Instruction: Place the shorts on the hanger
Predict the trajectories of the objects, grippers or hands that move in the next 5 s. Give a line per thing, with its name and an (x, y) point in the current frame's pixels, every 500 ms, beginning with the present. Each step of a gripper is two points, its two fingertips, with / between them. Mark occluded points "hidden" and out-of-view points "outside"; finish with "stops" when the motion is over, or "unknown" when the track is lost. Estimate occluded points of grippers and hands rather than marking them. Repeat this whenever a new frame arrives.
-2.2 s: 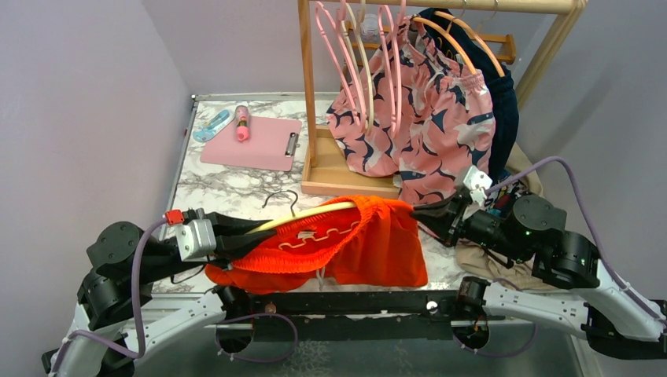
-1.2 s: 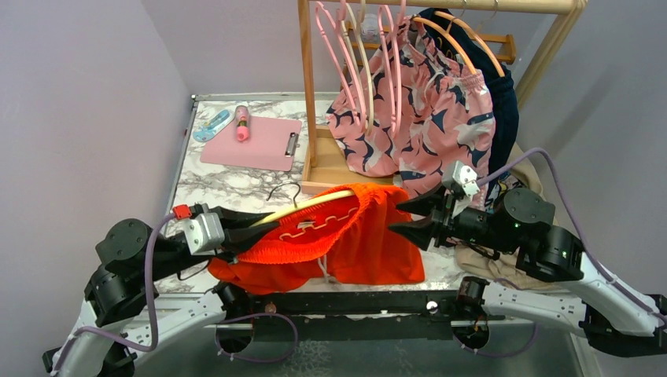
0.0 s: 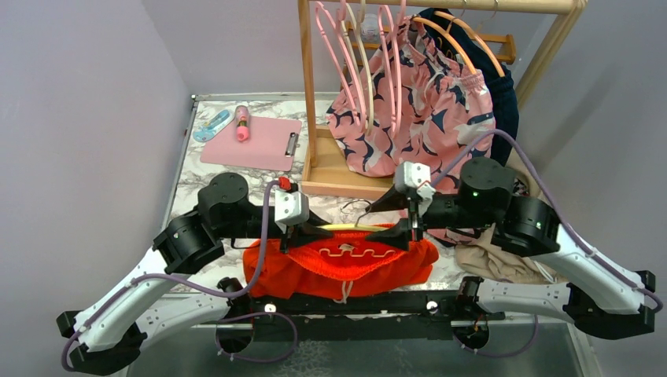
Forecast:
orange shorts: (339, 265) (344, 263) (349, 261) (362, 259) (370, 250) (365, 231) (360, 224) (356, 221) (352, 219) (353, 221) (354, 224)
pale yellow hanger: (350, 233) (355, 232) (361, 231) (373, 231) (382, 219) (377, 193) (368, 185) (359, 183) (350, 180) (346, 182) (341, 183)
robot's left gripper: (333, 229)/(334, 233) (339, 227)/(339, 231) (343, 222)/(343, 230) (302, 198)/(308, 227) (311, 204)/(315, 230) (295, 187)/(300, 199) (313, 200)/(317, 202) (320, 206)/(326, 207) (324, 204)/(324, 204) (333, 187)/(333, 187) (337, 187)/(337, 187)
robot's right gripper: (365, 236)/(365, 211) (357, 237)/(357, 220) (356, 227)/(356, 225) (372, 228)/(372, 226) (386, 219)/(386, 216) (378, 182)/(379, 180) (350, 175)/(351, 174) (347, 170)/(348, 169) (346, 170)/(347, 169) (345, 174)/(347, 173) (339, 177)/(341, 176)

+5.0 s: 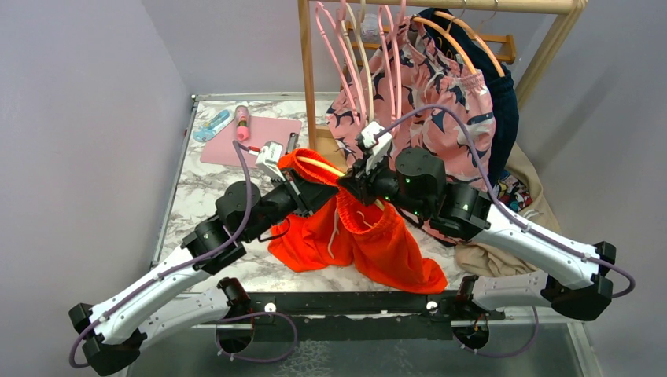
orange shorts: (354, 224) (347, 212) (344, 205) (356, 217) (368, 229) (378, 241) (379, 248) (379, 253) (374, 253) (379, 255) (390, 252)
pale yellow hanger: (341, 183) (345, 176) (351, 172) (359, 185) (367, 197) (373, 209) (373, 218) (372, 224) (367, 226) (373, 226) (390, 224)
robot's left gripper: (337, 187)/(337, 187) (326, 197)/(327, 197) (298, 194)/(317, 202) (180, 161)/(197, 191) (213, 146)/(244, 177) (329, 165)/(341, 213) (360, 191)/(361, 225) (362, 215)/(362, 218) (355, 220)/(354, 223) (356, 222)/(356, 226) (350, 194)/(352, 239)
robot's right gripper: (339, 177)/(340, 176) (335, 173)/(336, 172) (350, 154)/(351, 152) (379, 141)/(380, 139) (351, 172)/(352, 170) (365, 210)/(366, 208) (368, 219)/(368, 217) (364, 220)/(365, 216) (369, 227)/(372, 210) (358, 218)/(358, 216) (375, 215)/(375, 214)

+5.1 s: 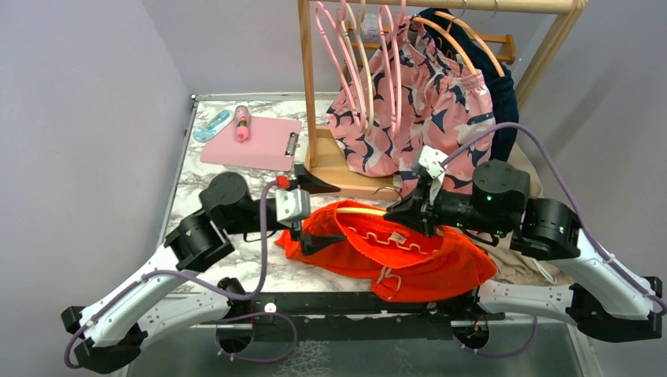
orange shorts: (392, 251) (394, 244) (392, 218) (388, 187) (391, 183) (394, 178) (394, 146) (394, 126) (394, 116) (393, 111) (392, 111)
pale yellow hanger: (394, 223) (399, 199) (410, 165) (408, 120) (409, 111) (411, 104) (415, 71) (411, 54) (418, 39) (418, 30) (416, 32)
robot's left gripper: (342, 191)/(347, 235) (307, 193)/(326, 228) (303, 200)/(325, 228) (297, 199)/(321, 224) (290, 197)/(316, 219) stops
robot's right gripper: (385, 212)/(385, 211) (394, 187)/(395, 187) (411, 149)/(412, 148) (409, 109)/(409, 109) (419, 86)/(420, 86) (413, 95)/(413, 95) (421, 64)/(422, 64) (415, 43)/(416, 43) (425, 19)/(425, 19) (423, 9)/(424, 9) (422, 11)/(423, 11)

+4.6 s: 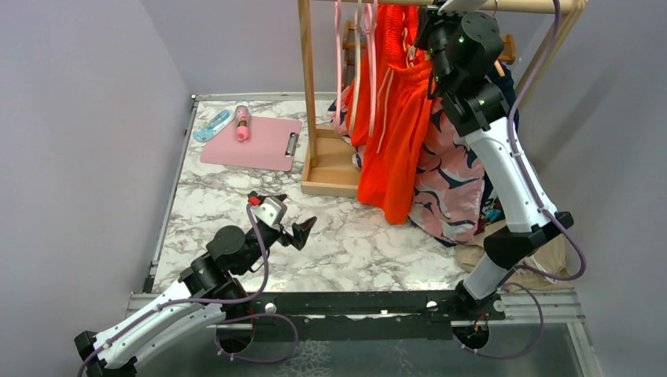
orange shorts: (393, 110) (392, 111) (394, 115) (400, 121) (400, 121) (399, 121) (396, 121) (399, 121) (406, 124) (418, 127) (427, 130)
pale yellow hanger: (418, 29) (415, 33) (410, 38) (413, 42) (413, 43) (413, 43) (413, 43) (425, 45) (440, 48) (459, 51) (473, 53)
pink patterned shorts: (419, 127) (419, 127) (420, 128) (423, 132) (423, 132) (423, 132) (424, 133) (428, 136) (434, 140) (443, 145) (451, 148)
navy shorts: (484, 102) (484, 102) (484, 102) (484, 102) (484, 102) (484, 102) (484, 102) (486, 105) (489, 108) (496, 113) (503, 117)
robot's right gripper: (423, 8)/(424, 8) (420, 12)/(420, 12) (410, 22)/(418, 22) (428, 30)/(451, 30) (422, 58)/(443, 56) (420, 58)/(436, 57) (425, 58)/(426, 58) (442, 61)/(443, 61) (454, 63)/(455, 63) (472, 69)/(473, 69) (482, 72)/(483, 72)

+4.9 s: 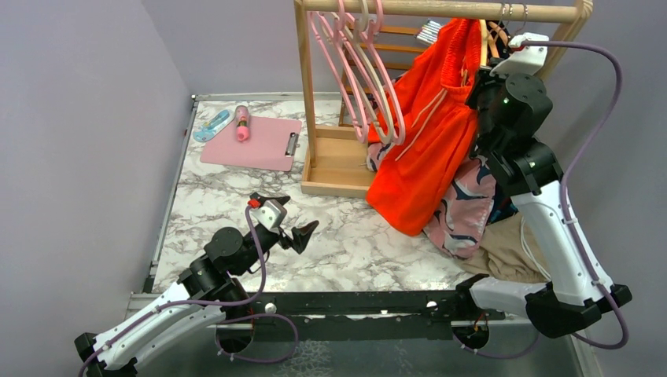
pale yellow hanger: (475, 53) (463, 54) (455, 53) stops
robot's left gripper: (292, 198)/(318, 221) (293, 198)/(319, 221) (294, 199)/(320, 222) (293, 198)/(319, 221) (288, 196)/(315, 217) (276, 194)/(307, 208) (267, 200)/(300, 201) (263, 202)/(296, 199) (260, 201)/(292, 198) stops
robot's right gripper: (484, 72)/(485, 73) (471, 72)/(472, 72) (448, 82)/(460, 83) (451, 89)/(473, 88) (442, 127)/(466, 111) (404, 200)/(419, 185) (395, 206)/(414, 202) (388, 217)/(406, 213) (372, 200)/(392, 193) (406, 127)/(435, 121) (428, 76)/(466, 75)

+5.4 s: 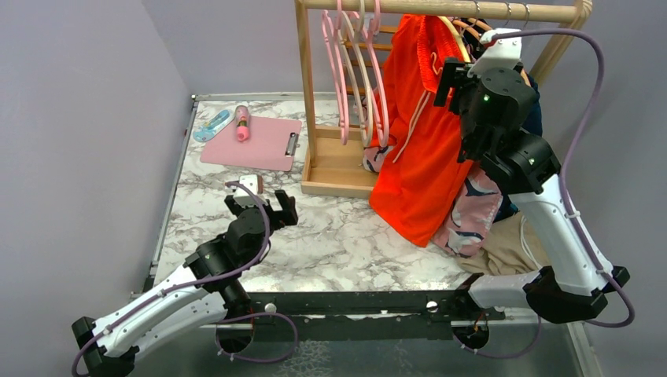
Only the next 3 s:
robot's right gripper: (447, 76)/(485, 79) (431, 88)/(463, 90) (430, 110)/(461, 105) (397, 199)/(415, 186) (379, 221)/(397, 210) (368, 212)/(390, 200) (372, 199)/(399, 193)

